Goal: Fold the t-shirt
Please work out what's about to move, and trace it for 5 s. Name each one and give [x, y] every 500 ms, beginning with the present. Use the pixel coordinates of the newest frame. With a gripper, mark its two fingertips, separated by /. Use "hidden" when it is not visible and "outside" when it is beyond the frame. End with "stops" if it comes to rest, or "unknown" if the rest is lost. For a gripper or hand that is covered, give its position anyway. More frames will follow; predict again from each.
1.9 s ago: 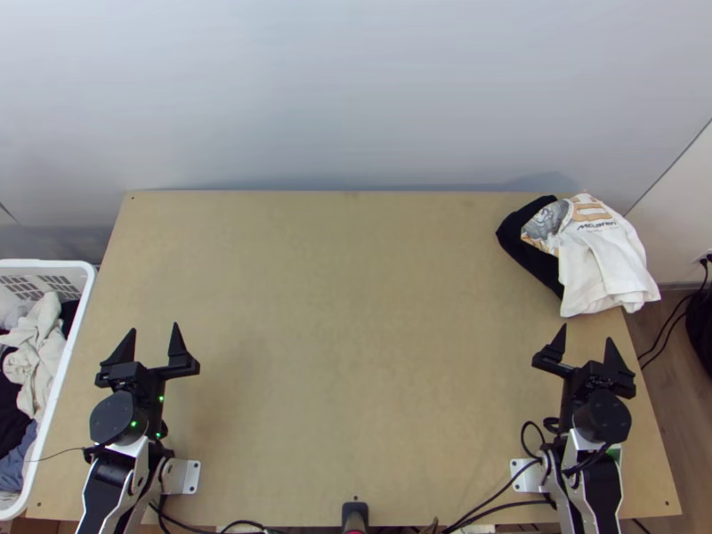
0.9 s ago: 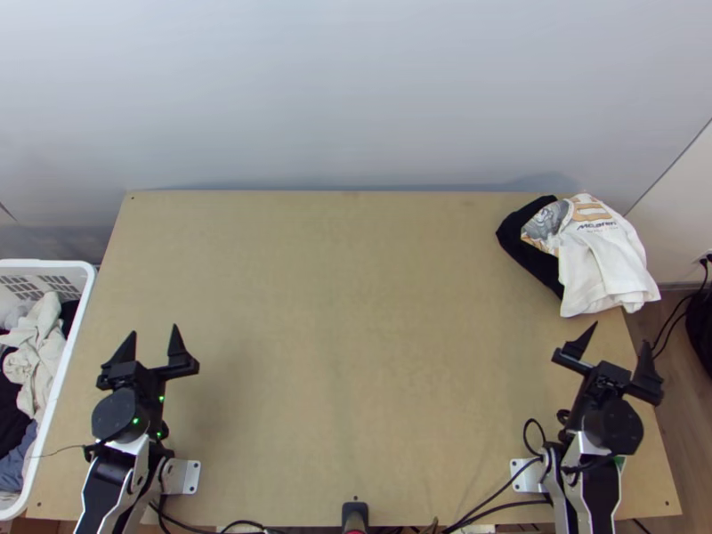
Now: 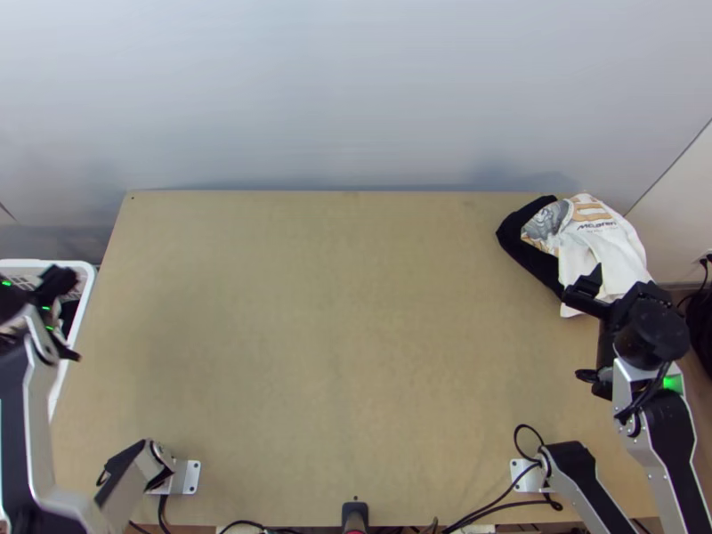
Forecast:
cream t-shirt: [36, 352] [36, 352] [36, 352] [35, 351] [34, 350] [35, 335] [78, 285] [197, 282] [291, 299] [376, 315] [382, 327]
robot's left gripper: [21, 302]/[55, 270] outside/[3, 319] [10, 377]/[23, 344] [30, 384]/[39, 357] [35, 370]/[36, 368] outside [55, 213]/[57, 212] [253, 238]/[254, 238] [402, 263]/[404, 264] [488, 302]/[509, 316] [384, 271]/[424, 290]
robot's right gripper: [598, 260]/[653, 280] [589, 263]/[644, 281] [584, 268]/[640, 283] [581, 276]/[637, 289] [581, 277]/[636, 290] [587, 269]/[643, 284] [602, 257]/[661, 273] [608, 256]/[670, 271] [612, 261]/[674, 277] [618, 274]/[678, 291] [611, 277]/[669, 294]

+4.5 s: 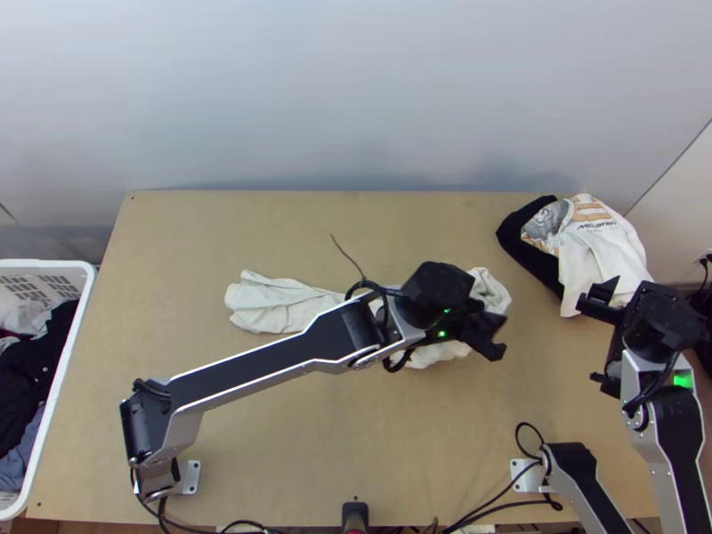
robot's left gripper: [488, 302]/[509, 316] [384, 271]/[424, 290] [251, 300]/[289, 308] [215, 293]/[250, 292] [226, 294]/[245, 292] [231, 279]/[231, 279] [224, 264]/[224, 264] [219, 234]/[219, 234] [230, 197]/[248, 191] [214, 211]/[248, 198] [205, 247]/[238, 235]
robot's right gripper: [618, 274]/[678, 291] [611, 277]/[669, 294] [596, 277]/[654, 292] [567, 287]/[623, 295] [557, 289]/[612, 294] [513, 287]/[563, 289] [438, 295]/[480, 287] [362, 324]/[397, 305] [325, 338]/[357, 316] [316, 349]/[345, 326] [320, 350]/[344, 332]

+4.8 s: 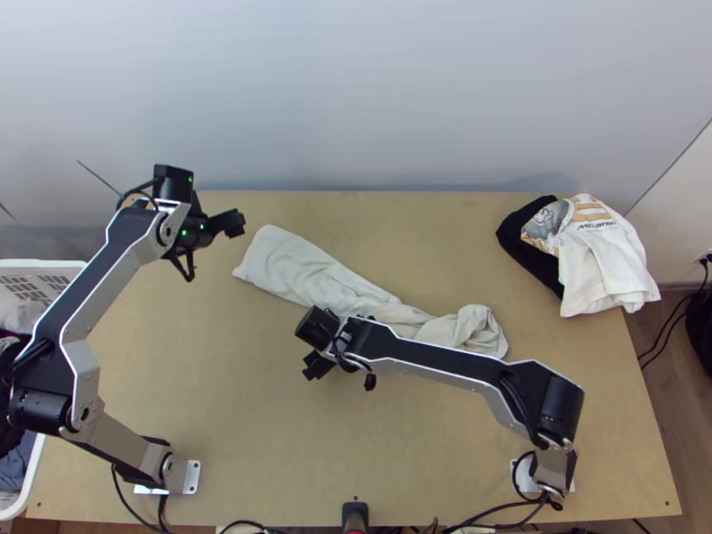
cream t-shirt: [368, 307] [369, 306] [370, 304] [373, 302] [376, 301] [374, 287] [357, 238] [332, 172] [377, 238] [405, 291] [397, 300]
robot's left gripper: [206, 238]/[240, 226] [203, 252]/[237, 241] [213, 277]/[246, 269] [219, 279]/[246, 271] [234, 274]/[244, 271] [226, 245]/[226, 245] [165, 161]/[165, 161] [50, 95]/[50, 95] [73, 183]/[73, 183] [154, 266]/[154, 266] [193, 253]/[193, 253]
robot's right gripper: [317, 352]/[345, 330] [334, 333]/[338, 330] [345, 310]/[346, 310] [363, 286]/[363, 286] [372, 278]/[372, 278] [393, 246]/[393, 246] [468, 172]/[468, 172] [586, 103]/[586, 103] [656, 107]/[656, 107] [597, 171]/[597, 170] [512, 185]/[513, 185]

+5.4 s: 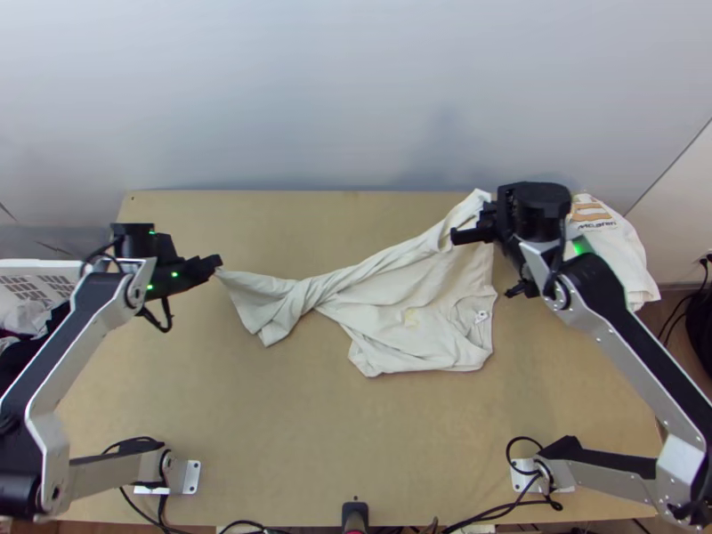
cream t-shirt: [389, 300] [389, 303] [389, 303] [389, 303] [389, 302] [389, 300] [378, 251] [362, 178] [409, 229] [421, 278] [427, 305]
robot's left gripper: [213, 270]/[213, 270] [213, 286]/[242, 273] [232, 323]/[264, 317] [240, 327]/[265, 324] [247, 325]/[259, 323] [246, 294]/[246, 294] [184, 180]/[184, 180] [104, 108]/[104, 108] [55, 114]/[55, 114] [87, 193]/[87, 193] [180, 283]/[180, 283]
robot's right gripper: [485, 199]/[486, 199] [475, 208]/[475, 208] [475, 207]/[475, 207] [477, 209]/[478, 209] [480, 211]/[480, 211] [487, 203]/[487, 203] [547, 139]/[547, 139] [665, 78]/[665, 78] outside outside [660, 173]/[660, 173]

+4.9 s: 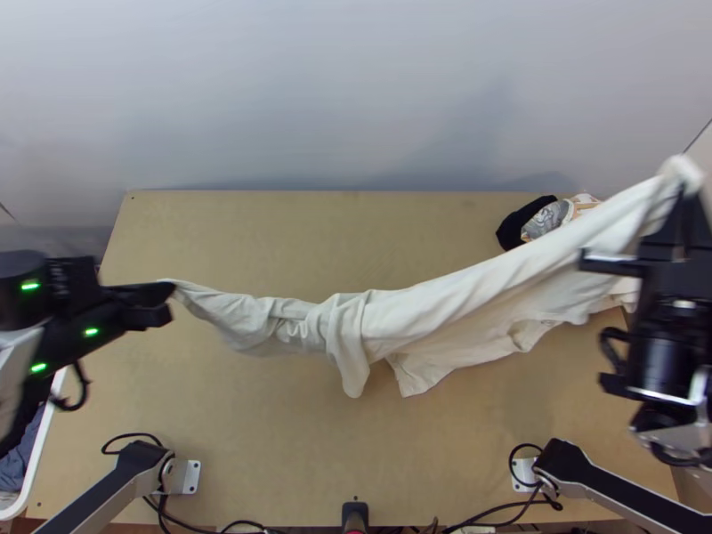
cream t-shirt: [434, 305] [400, 305] [392, 303] [392, 303] [392, 303] [392, 303] [393, 304] [393, 304] [407, 296] [395, 249] [358, 192]
robot's left gripper: [171, 280]/[171, 280] [199, 267]/[199, 267] [197, 261]/[223, 245] [265, 274]/[298, 272] [320, 320]/[352, 339] [342, 353]/[372, 377] [343, 364]/[370, 385] [352, 368]/[359, 373] [342, 313]/[342, 313] [236, 174]/[236, 174] [90, 101]/[90, 101]
robot's right gripper: [699, 165]/[700, 165] [558, 171]/[558, 171] [513, 168]/[513, 168] [501, 182]/[502, 182] [506, 186]/[506, 186] [516, 190]/[516, 190] [525, 193]/[525, 193] [527, 195]/[527, 195] [539, 187]/[539, 187] [583, 151]/[583, 151] [660, 104]/[660, 104]

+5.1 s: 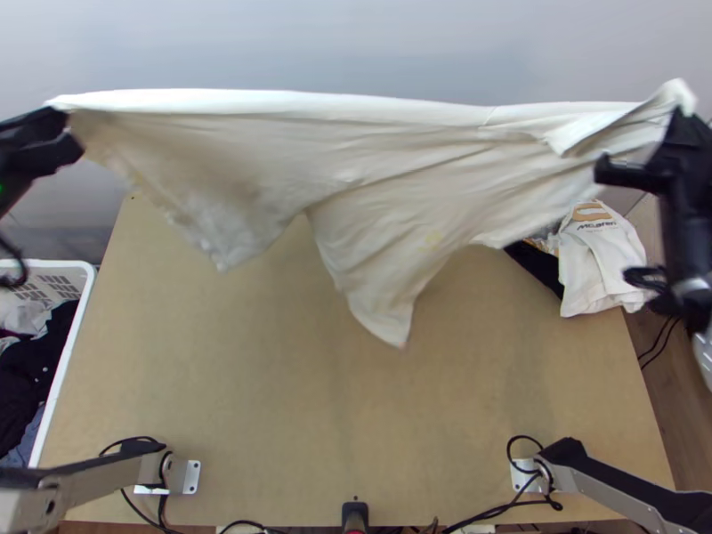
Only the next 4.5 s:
cream t-shirt: [350, 180] [345, 236] [345, 306] [339, 243] [348, 255] [354, 329] [326, 318] [332, 297] [332, 288] [332, 289]
robot's left gripper: [64, 101]/[64, 101] outside outside outside outside [3, 271]/[3, 271] [125, 235]/[125, 235] [187, 206]/[187, 206] [207, 194]/[207, 194] [195, 196]/[220, 183]
robot's right gripper: [682, 99]/[682, 99] outside outside outside outside outside [548, 217]/[548, 217] [489, 181]/[489, 181] [465, 174]/[465, 174] [445, 169]/[469, 176]

